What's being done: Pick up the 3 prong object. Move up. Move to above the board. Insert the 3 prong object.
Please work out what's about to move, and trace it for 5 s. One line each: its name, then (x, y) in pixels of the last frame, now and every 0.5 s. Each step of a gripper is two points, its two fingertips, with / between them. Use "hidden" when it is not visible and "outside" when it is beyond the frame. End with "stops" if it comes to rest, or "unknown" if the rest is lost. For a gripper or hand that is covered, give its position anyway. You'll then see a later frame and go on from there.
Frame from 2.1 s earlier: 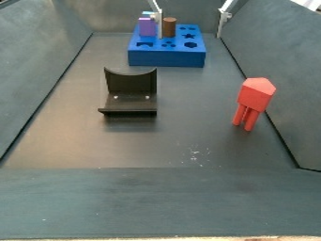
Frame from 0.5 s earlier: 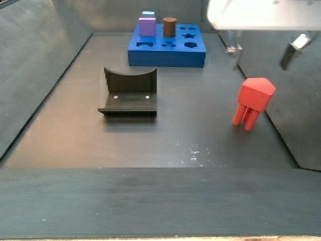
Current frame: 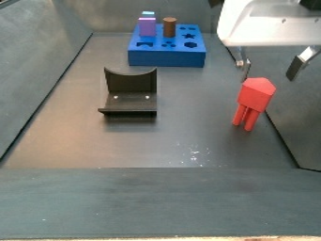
red three-prong object: (254, 102) (255, 102) (257, 102) (259, 102) (261, 103) (263, 103) (266, 98) (272, 85) (277, 73) (287, 53) (296, 32)
gripper: (244, 81)/(286, 80) (245, 86)/(286, 85) (243, 94)/(284, 92) (237, 99)/(277, 97) (249, 100)/(267, 99) (252, 103)/(271, 102) (253, 94)/(272, 93) (258, 81)/(278, 80) (261, 70)/(284, 70) (272, 45)/(298, 46) (292, 2)/outside

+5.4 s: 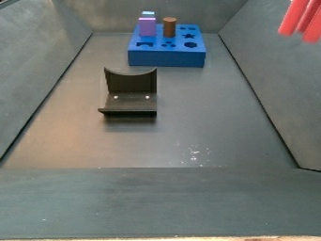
red three-prong object: (304, 16) hidden hidden hidden hidden hidden hidden (171, 2) (171, 5) (171, 15) (167, 22)
gripper: outside outside outside outside outside outside outside outside outside (164, 7)/(174, 10) (161, 15)/(168, 20)

